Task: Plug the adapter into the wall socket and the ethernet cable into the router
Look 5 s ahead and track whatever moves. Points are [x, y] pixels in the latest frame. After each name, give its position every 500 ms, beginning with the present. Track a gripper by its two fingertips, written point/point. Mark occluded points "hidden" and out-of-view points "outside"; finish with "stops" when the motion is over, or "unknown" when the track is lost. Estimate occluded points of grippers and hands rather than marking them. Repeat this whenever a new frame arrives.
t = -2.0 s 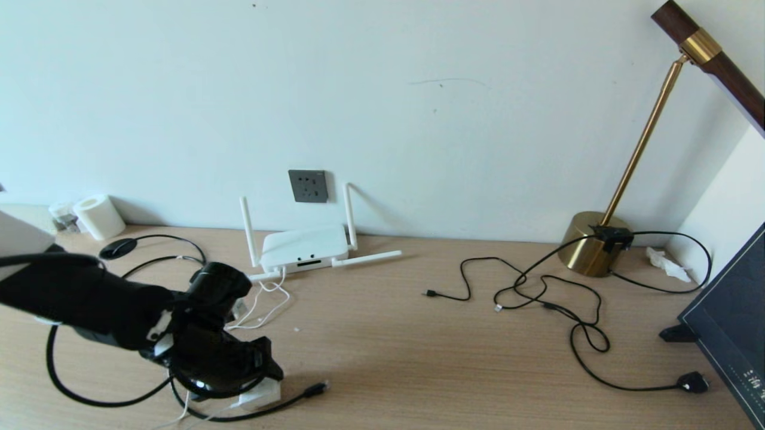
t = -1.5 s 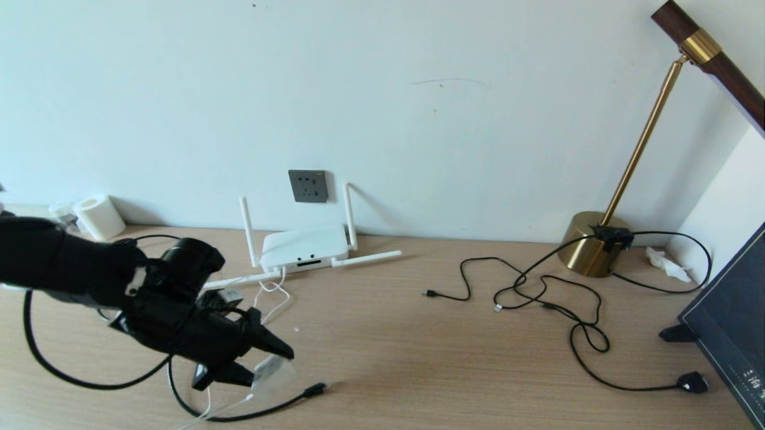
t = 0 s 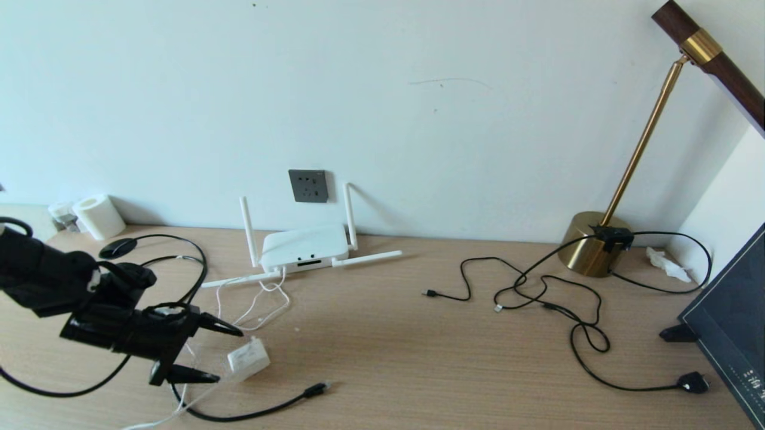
robot's left gripper: [218, 375]/[243, 334] [199, 374]/[238, 330] [190, 313]/[246, 304] [218, 282]/[260, 327] [198, 311]/[237, 366] [226, 300]/[219, 373] [251, 315]/[206, 376] [283, 323]/[235, 372] [311, 351]/[260, 395] [284, 334]/[221, 367] [276, 337]/[213, 365]

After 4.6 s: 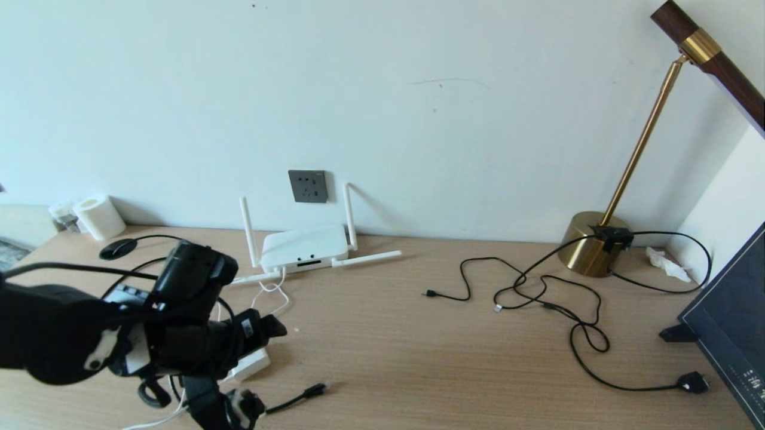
white power adapter: [249, 360] [248, 360] [247, 360] [247, 358] [249, 352] [247, 352] [247, 352] [247, 352] [253, 358] [259, 365] [252, 403]
robot's left gripper: [282, 323]/[219, 355] [282, 342]/[219, 370] [291, 350]/[233, 379] [285, 342]/[227, 370] [282, 334]/[222, 353] [281, 335]/[221, 353] [283, 342]/[224, 359] [284, 346]/[226, 364] [270, 350]/[239, 360] [275, 368]/[244, 379] [270, 399]/outside

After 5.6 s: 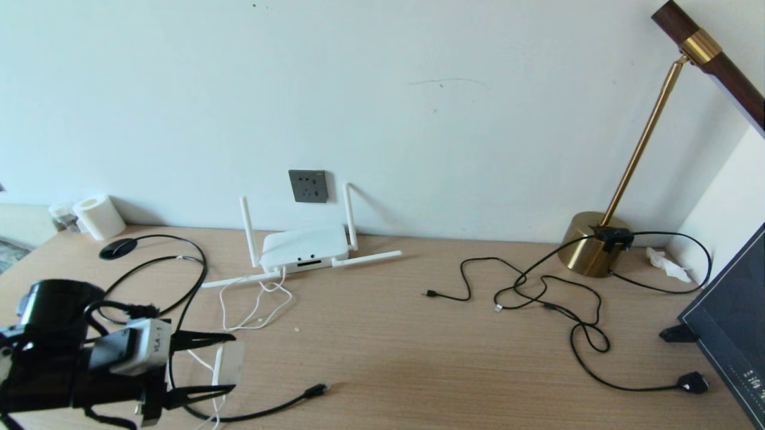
white power adapter: [228, 364] [249, 362] [267, 364] [278, 355] [282, 342] [285, 334] stops
robot's left gripper: [232, 343]/[232, 384] [253, 345]/[251, 379] [274, 348]/[270, 378] [285, 337]/[282, 367] [288, 322]/[285, 351] [290, 319]/[287, 347] [290, 312]/[286, 355] [283, 292]/[278, 345] [249, 277]/[241, 330] [211, 205]/[224, 255] [190, 136]/[247, 175]

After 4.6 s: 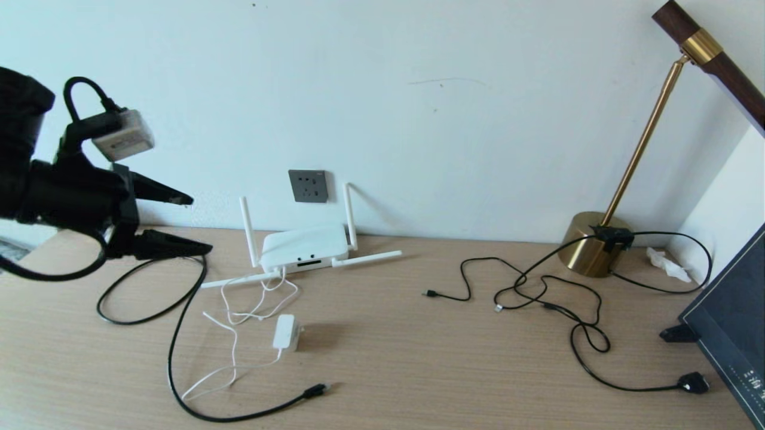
robot's left gripper: [196, 192]/[218, 242] [201, 141]/[264, 170] [222, 226]/[284, 236] [253, 282]/[313, 283] [256, 309]/[315, 313] [262, 312]/[318, 317] [264, 308]/[316, 316] [262, 312]/[314, 319] [265, 307]/[317, 314] [269, 313]/[321, 316] [267, 316]/[320, 319]

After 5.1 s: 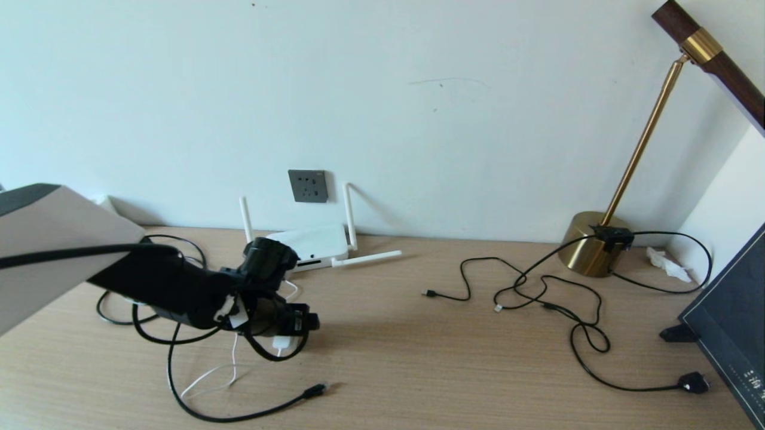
white power adapter: [286, 332] [286, 332] [286, 332] [286, 332] [282, 331] [280, 314] [243, 289] [161, 300] [81, 358] [50, 396] [70, 375]
robot's left gripper: [267, 315]/[320, 319] [264, 309]/[317, 315] [261, 309]/[315, 315] [262, 310]/[316, 316] [274, 316]/[303, 319] [284, 308]/[298, 309] [265, 257]/[281, 257] [151, 247]/[159, 238] [81, 304]/[81, 302] [56, 324]/[55, 329] [69, 309]/[80, 315]

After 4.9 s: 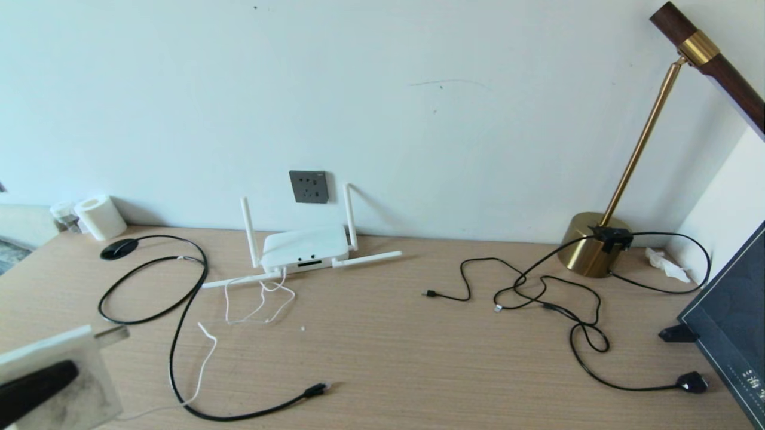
white power adapter: [50, 392] [125, 328] [199, 264] [255, 219] [274, 214] [280, 208] [285, 203] [289, 199] stops
robot's left gripper: [66, 327]/[72, 334] [144, 237]/[162, 236] [223, 209]/[240, 209] [252, 201]/[267, 202] [276, 198]/[290, 200] [284, 194]/[297, 195] [293, 191]/[305, 193] [296, 184]/[308, 185] stops

